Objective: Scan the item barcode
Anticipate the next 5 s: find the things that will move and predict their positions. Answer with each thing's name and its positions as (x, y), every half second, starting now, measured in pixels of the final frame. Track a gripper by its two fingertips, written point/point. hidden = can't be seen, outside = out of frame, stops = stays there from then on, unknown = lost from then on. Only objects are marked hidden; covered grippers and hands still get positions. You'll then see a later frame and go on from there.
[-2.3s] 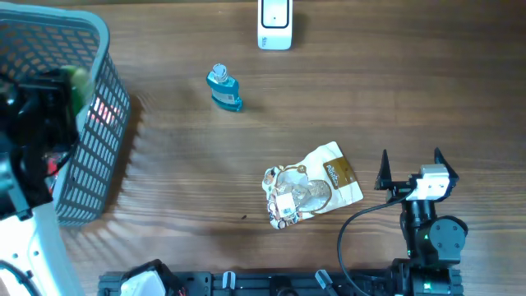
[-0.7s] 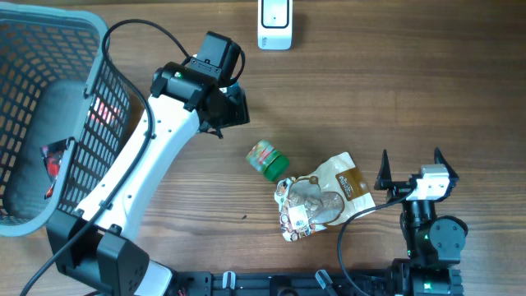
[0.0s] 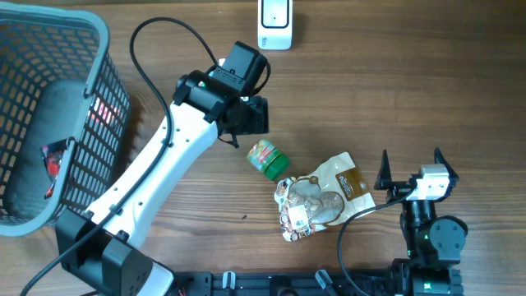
black and red packet: (56, 168) (56, 168) (56, 168) (56, 168) (56, 168) (56, 168) hidden hidden (46, 166) (26, 62) (186, 117)
robot's left gripper: (230, 122)/(260, 121) (241, 133)/(281, 140) (220, 90)/(266, 96) outside (22, 162)/(59, 133) (28, 178)/(66, 154) (50, 178)/(67, 169) (56, 178)/(59, 176) (41, 165)/(41, 165) (58, 82)/(58, 82) (227, 124)/(227, 124)

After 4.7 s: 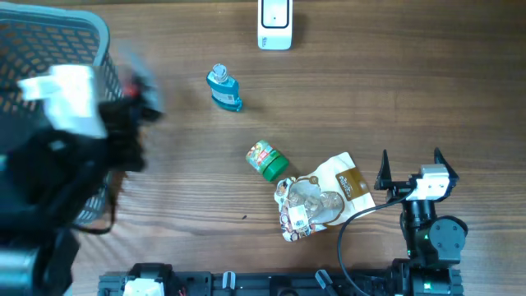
black and red packet: (140, 81) (217, 141) (233, 149) stops
small red and white packet: hidden (104, 112) (104, 112) (104, 112) (104, 112) (104, 112) (104, 113) (104, 116) (115, 113) (126, 110) (151, 115)
robot's left gripper: (142, 97)/(142, 97) (228, 140)/(229, 140) (218, 155)/(238, 155) (44, 58)/(111, 37) (4, 98)/(27, 56) (73, 117)/(94, 84) (91, 128)/(110, 96) (95, 126)/(105, 110) (94, 131)/(102, 120) outside (153, 92)/(168, 82)

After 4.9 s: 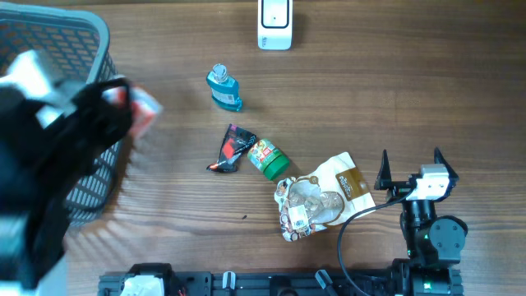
small red and white packet: (136, 108) (214, 146) hidden (211, 160) (211, 160) (211, 160) (211, 160) hidden (210, 158) stops
robot's left gripper: (113, 95)/(128, 82) (191, 138)/(205, 127) (208, 167)/(213, 149) (199, 150)/(214, 112) (151, 128)/(188, 104) (171, 119)/(215, 108) (204, 134)/(246, 130) (261, 171)/(261, 171) (286, 193)/(287, 193) stops
robot's right gripper: (385, 151)/(433, 149) (385, 151)/(433, 149) (385, 151)/(433, 149) (385, 151)/(433, 149) (377, 153)/(423, 147) (406, 160)/(445, 167) (370, 199)/(395, 212) (392, 224)/(392, 224) (359, 195)/(377, 221) (349, 202)/(362, 231) (341, 190)/(360, 221)

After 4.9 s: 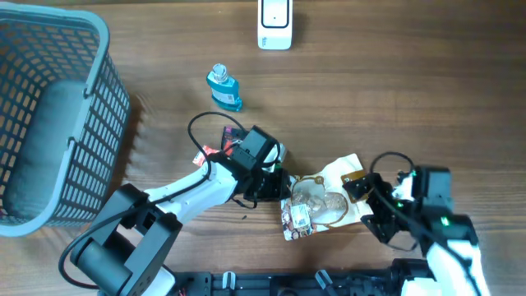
white and brown snack pouch: (325, 197) (325, 197) (324, 190) (323, 178) (319, 170) (314, 165) (312, 163) (308, 162) (307, 162) (317, 159) (330, 153)
robot's right gripper: (345, 186)/(362, 217) (316, 199)/(342, 225) (318, 203)/(342, 235) (329, 169)/(350, 200) (313, 158)/(335, 182) (310, 160)/(323, 167) (306, 161)/(323, 168) (301, 150)/(325, 165) (299, 162)/(311, 167) (309, 160)/(314, 163) (325, 152)/(329, 157)

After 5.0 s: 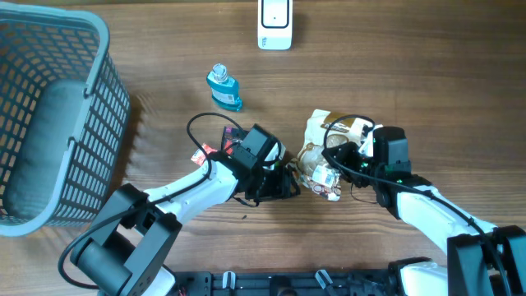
green-lidded jar: (268, 159) (268, 159) (268, 159) hidden (265, 165) hidden hidden (211, 127) stops
black and red packet: (233, 151) (233, 151) (233, 151) (233, 151) hidden (219, 155) (209, 153) (192, 149) stops
small red and white packet: (206, 156) (206, 156) (205, 156) (205, 156) hidden (205, 170) (202, 165) (196, 156) stops
white and brown snack pouch: (330, 153) (327, 142) (325, 145) (325, 145) (325, 145) (324, 145) (324, 146) (324, 146) (324, 145) (322, 144) (320, 143)
robot's left gripper: (281, 195)/(298, 193) (280, 195)/(298, 193) (282, 192)/(303, 188) (296, 180)/(296, 180) (291, 142)/(291, 142) (296, 142)/(296, 142) (252, 117)/(252, 117) (292, 140)/(292, 140) (298, 154)/(298, 154) stops
robot's right gripper: (325, 152)/(329, 157) (340, 135)/(345, 142) (343, 160)/(360, 180) (346, 170)/(358, 183) (346, 170)/(358, 184) (345, 170)/(357, 184) (345, 170)/(357, 184) (345, 170)/(356, 184) (337, 156)/(357, 183) (319, 127)/(335, 150) (315, 140)/(323, 147)

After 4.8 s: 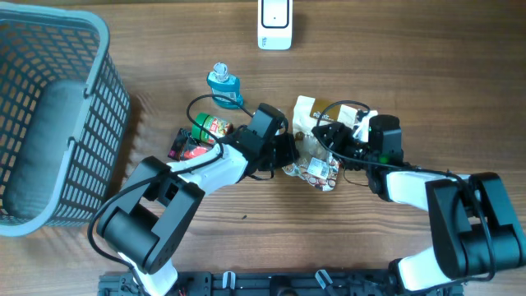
small red and white packet: (196, 156) (196, 156) (196, 156) (196, 156) (196, 156) (196, 156) (196, 156) (195, 173) stops
white and brown snack pouch: (321, 142) (320, 144) (321, 145) (330, 143) (339, 139) (347, 129) (381, 92) (385, 68) hidden hidden hidden
robot's left gripper: (296, 155)/(296, 155) (295, 156)/(295, 156) (292, 157)/(292, 157) (283, 160)/(283, 160) (283, 160)/(283, 160) (283, 160)/(283, 160) (280, 159)/(280, 158) (215, 76)/(264, 79) (154, 72)/(207, 63) (136, 85)/(190, 73) (132, 92)/(186, 81)
robot's right gripper: (314, 133)/(325, 145) (316, 144)/(320, 148) (316, 144)/(319, 148) (332, 137)/(338, 141) (337, 138)/(338, 138) (348, 128)/(349, 128) (382, 90)/(383, 90) (384, 67)/(386, 68) outside outside outside

